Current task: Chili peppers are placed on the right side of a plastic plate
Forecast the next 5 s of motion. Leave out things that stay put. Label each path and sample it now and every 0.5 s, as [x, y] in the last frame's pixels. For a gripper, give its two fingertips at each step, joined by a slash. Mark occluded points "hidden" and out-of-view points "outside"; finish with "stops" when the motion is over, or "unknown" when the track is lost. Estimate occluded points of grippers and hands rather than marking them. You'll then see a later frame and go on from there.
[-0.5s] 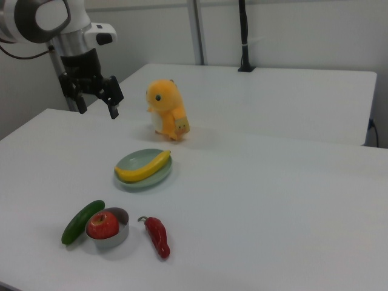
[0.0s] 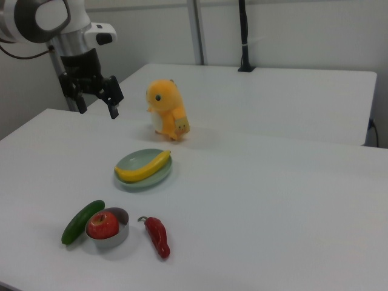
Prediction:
red chili pepper: [157, 236] [157, 236] [157, 236] [157, 236] [157, 236] [157, 236] [157, 236] [159, 236] [160, 225] [162, 204] [165, 186]
gripper: [115, 117]/[87, 113] [115, 117]/[87, 113] [121, 116]/[88, 116] [139, 130]/[103, 134] [152, 183]/[115, 181] [169, 215]/[134, 216] [178, 230]/[145, 233] [173, 238]/[150, 241] [167, 240]/[156, 241] [170, 228]/[158, 229] [172, 183]/[161, 182]

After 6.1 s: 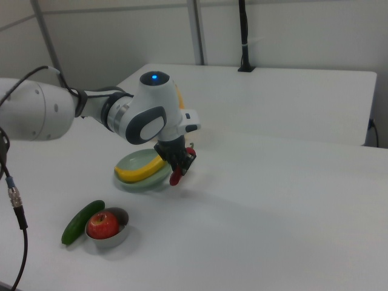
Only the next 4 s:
gripper: [185, 174]/[177, 171] [181, 179]/[174, 176] [188, 174]/[168, 167] [184, 143]/[160, 133] [165, 123]/[139, 109] [136, 123]/[117, 108] [101, 117]/[82, 106] [102, 119]/[79, 111] [119, 117]/[92, 112]

